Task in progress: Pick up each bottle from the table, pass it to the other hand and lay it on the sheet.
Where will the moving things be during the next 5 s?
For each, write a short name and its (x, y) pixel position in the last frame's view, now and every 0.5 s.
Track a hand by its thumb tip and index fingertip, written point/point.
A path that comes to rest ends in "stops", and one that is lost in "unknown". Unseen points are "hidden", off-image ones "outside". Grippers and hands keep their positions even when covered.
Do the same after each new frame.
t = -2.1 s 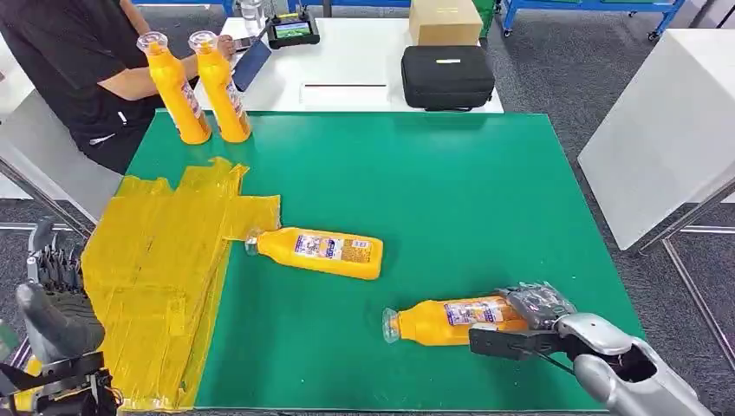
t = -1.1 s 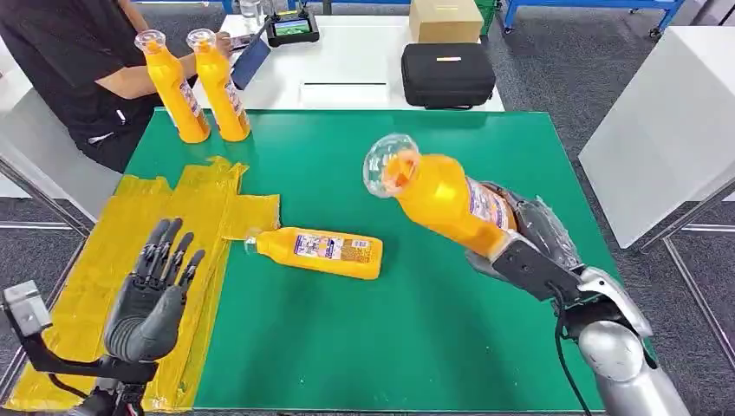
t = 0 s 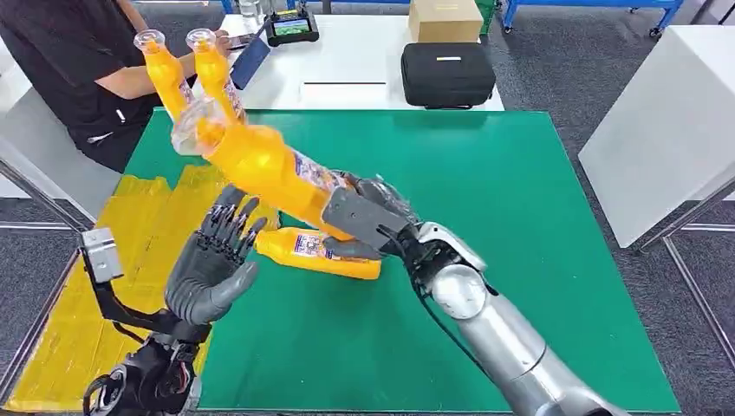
orange detergent bottle: (276, 177) (240, 213) (212, 239) (197, 252) (178, 260) (153, 263) (141, 276) (90, 285) (94, 282) (158, 276) (222, 303)
left robot hand: (253, 267)/(233, 187) (229, 266)/(195, 205) (215, 267)/(175, 210) (215, 272)/(183, 199) (209, 274)/(189, 196) (190, 276)/(175, 211) (178, 287)/(152, 233) (146, 282)/(89, 241) (145, 287)/(100, 243) (184, 308)/(189, 246) (241, 331)/(261, 285)
right robot hand: (326, 244)/(334, 172) (297, 281)/(305, 208) (274, 305)/(282, 233) (262, 310)/(268, 242) (249, 311)/(254, 247) (231, 312)/(237, 249) (227, 336)/(222, 257) (282, 304)/(280, 222) (351, 261)/(355, 190) (415, 247)/(410, 179) (421, 255)/(414, 187)

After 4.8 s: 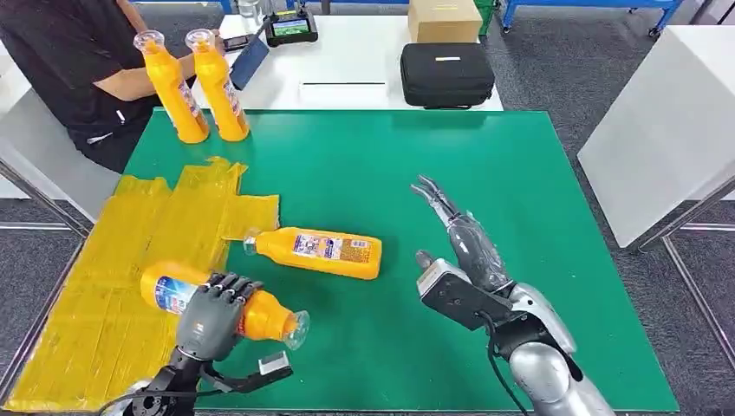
orange detergent bottle: (219, 302) (227, 305) (224, 304) (214, 301) (207, 299) (209, 300) (210, 301) (202, 298) (169, 272) (176, 214) (214, 208)
orange detergent bottle: (319, 251) (319, 251) (319, 251) (319, 251) (319, 251) (319, 251) (319, 251) (319, 251) (319, 251) (329, 252) (370, 257)
left robot hand: (239, 330)/(257, 284) (245, 332)/(266, 288) (241, 322)/(258, 273) (228, 304)/(238, 245) (209, 286)/(214, 220) (165, 265)/(173, 205) (121, 245)/(133, 191) (157, 237)/(153, 192) (173, 237)/(126, 189) (142, 227)/(80, 186) (103, 234)/(31, 196)
right robot hand: (420, 254)/(412, 186) (423, 256)/(416, 189) (429, 262)/(424, 197) (438, 272)/(437, 208) (444, 280)/(447, 218) (439, 282)/(451, 220) (433, 285)/(454, 223) (431, 238)/(453, 195) (369, 234)/(387, 187) (306, 237)/(316, 192) (311, 244)/(309, 204)
human hand on the left: (217, 38)/(224, 46) (225, 41)/(233, 49) (230, 42)/(239, 50) (233, 42)/(243, 50) (225, 58)/(233, 68) (173, 144)/(171, 163) (121, 230)/(108, 257) (133, 295)/(119, 321) (120, 268)/(101, 294) (153, 183)/(131, 205) (201, 185)/(188, 218)

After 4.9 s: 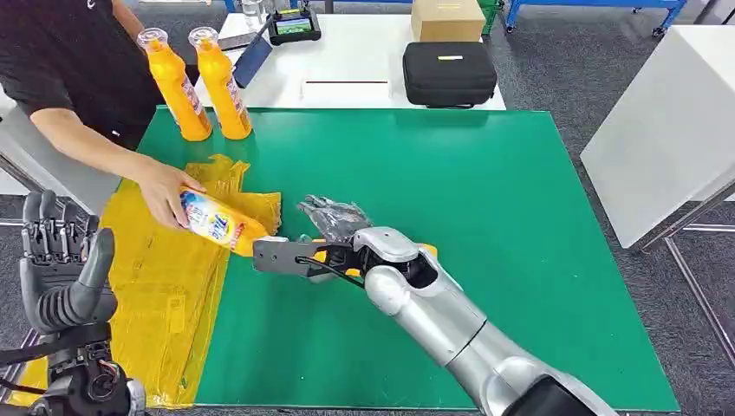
orange detergent bottle: (222, 223) (183, 151) (186, 120) (199, 118) stops
orange detergent bottle: (370, 257) (370, 257) (370, 257) (370, 257) (370, 257) (368, 258) (366, 259) (361, 264) (357, 257) (384, 245) (347, 216)
left robot hand: (105, 231)/(33, 193) (95, 247)/(22, 207) (105, 249)/(36, 208) (115, 245)/(51, 202) (119, 244)/(57, 199) (123, 243)/(64, 201) (127, 242)/(70, 204) (132, 242)/(79, 205) (148, 249)/(99, 204) (179, 271)/(165, 215) (199, 266)/(187, 207)
right robot hand: (301, 242)/(297, 206) (350, 250)/(354, 196) (386, 265)/(397, 207) (398, 276)/(411, 220) (401, 279)/(413, 223) (401, 284)/(410, 230) (398, 291)/(403, 239) (395, 294)/(400, 245) (400, 296)/(407, 245) (427, 296)/(434, 228) (392, 270)/(402, 206)
human hand on the left: (206, 190)/(187, 225) (184, 167)/(190, 187) (192, 156)/(206, 172) (194, 143)/(206, 169) (164, 121)/(171, 143) (141, 124)/(140, 137) (136, 159)/(131, 171) (135, 162)/(129, 177) (132, 170)/(127, 182) (129, 168)/(124, 179) (141, 148)/(136, 161)

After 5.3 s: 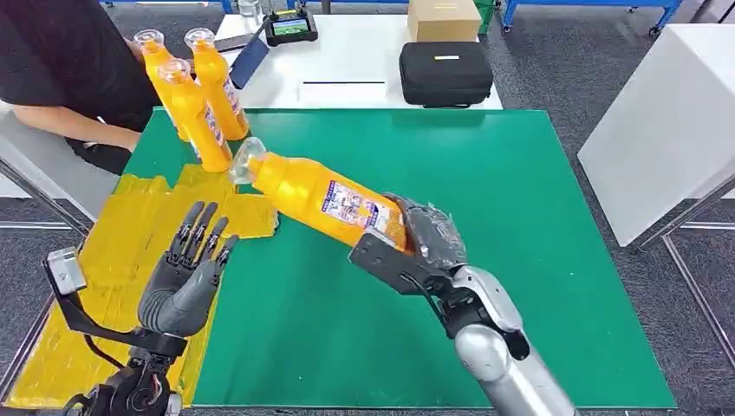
orange detergent bottle: (327, 201) (277, 206) (227, 223) (190, 237) (176, 245) (155, 257) (91, 289) (71, 305) (138, 287) (205, 270) (220, 264)
left robot hand: (210, 263)/(199, 203) (201, 254)/(175, 198) (202, 249)/(176, 192) (205, 247)/(183, 193) (205, 249)/(185, 205) (199, 253)/(177, 218) (146, 272)/(100, 243) (126, 285)/(73, 258) (171, 286)/(146, 252) (216, 287)/(219, 246) (227, 287)/(224, 243)
right robot hand: (373, 255)/(385, 194) (329, 255)/(341, 196) (285, 271)/(298, 209) (254, 284)/(266, 221) (244, 292)/(255, 229) (247, 296)/(259, 233) (335, 272)/(355, 208) (404, 260)/(427, 191) (436, 272)/(452, 190) (467, 283)/(477, 190) (480, 290)/(488, 193)
human hand on the left: (147, 138)/(142, 151) (127, 126)/(123, 142) (107, 120)/(109, 133) (107, 124)/(114, 131) (111, 124)/(117, 133) (114, 124)/(119, 134) (115, 120)/(116, 132) (117, 119)/(116, 131) (120, 122)/(122, 132) (123, 125)/(128, 133) (127, 124)/(132, 132)

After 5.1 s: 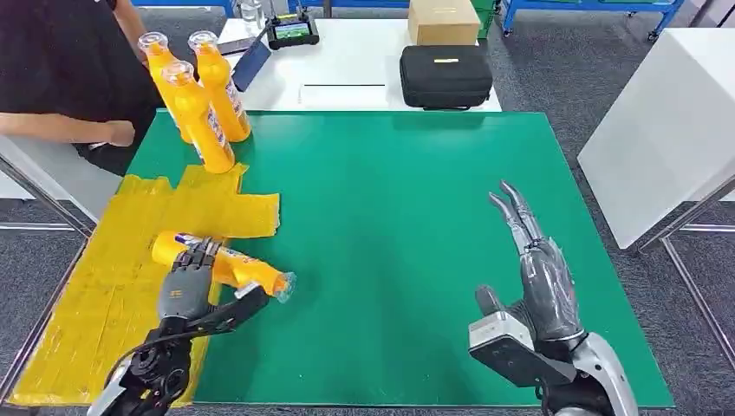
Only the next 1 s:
orange detergent bottle: (219, 263) (230, 252) (243, 229)
left robot hand: (226, 287)/(218, 242) (111, 268)/(137, 193) (141, 263)/(167, 194)
right robot hand: (482, 291)/(489, 194) (524, 282)/(531, 176) (509, 264)/(478, 170)
human hand on the left: (127, 123)/(133, 132) (127, 110)/(133, 122) (200, 182)/(195, 198)

